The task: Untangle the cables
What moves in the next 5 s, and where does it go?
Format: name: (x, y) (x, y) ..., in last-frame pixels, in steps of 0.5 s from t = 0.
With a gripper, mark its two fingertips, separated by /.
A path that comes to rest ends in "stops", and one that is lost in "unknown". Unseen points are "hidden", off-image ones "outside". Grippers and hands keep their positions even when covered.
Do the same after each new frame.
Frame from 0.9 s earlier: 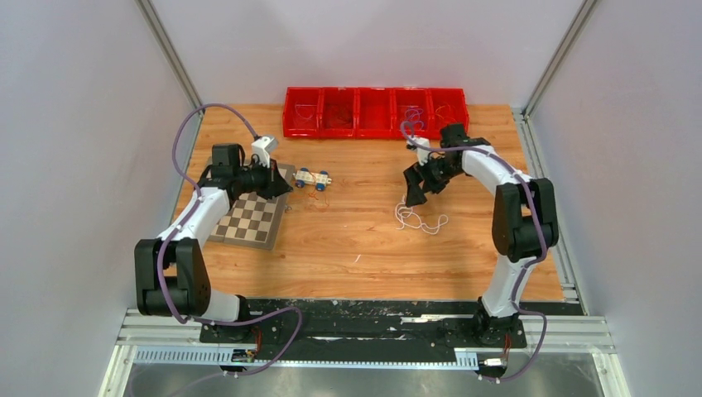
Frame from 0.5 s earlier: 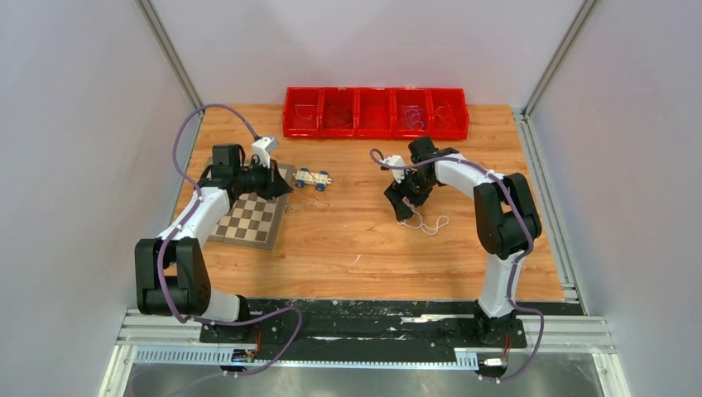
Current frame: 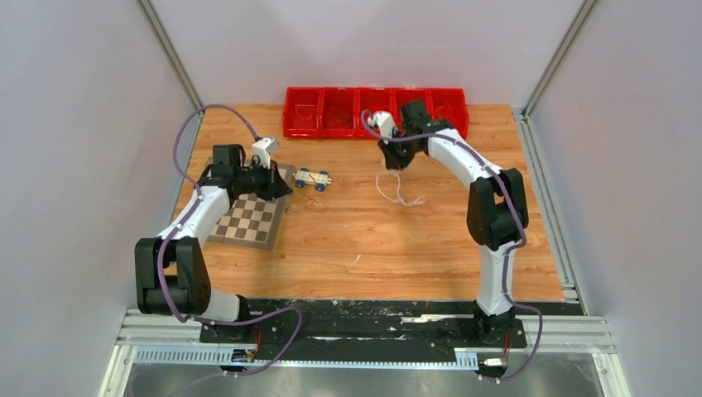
white cable: (397, 189) (399, 97) (384, 102) (373, 112) stops
thin orange cable: (314, 201) (311, 200) (309, 198) (317, 196) (336, 192) (356, 188) (365, 183) (372, 180) (371, 180) (381, 170) (445, 113)
robot's left gripper: (292, 191)/(292, 191) (292, 185)/(292, 185) (293, 183)/(293, 183) (304, 181)/(304, 181) (340, 180)/(340, 180) (353, 180)/(353, 180) (358, 180)/(358, 180) (359, 181)/(359, 181) (361, 182)/(361, 182) (358, 173)/(363, 174) (335, 154)/(347, 157)
robot's right gripper: (389, 168)/(390, 167) (383, 76)/(384, 75) (379, 75)/(380, 74) (368, 113)/(387, 100) (378, 167)/(391, 151) (365, 202)/(370, 177) (368, 193)/(369, 192) (381, 196)/(387, 171) (365, 198)/(367, 185) (382, 179)/(382, 179) (443, 108)/(443, 108)

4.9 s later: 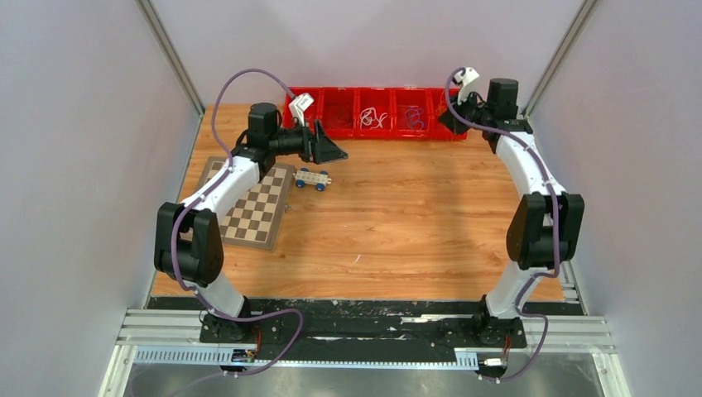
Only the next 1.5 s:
robot's left gripper: (336, 152)/(347, 155) (329, 152)/(342, 155) (314, 152)/(330, 154) (256, 141)/(280, 144)
robot's right gripper: (437, 120)/(438, 119) (446, 96)/(448, 95) (438, 98)/(462, 89) (450, 133)/(478, 122)

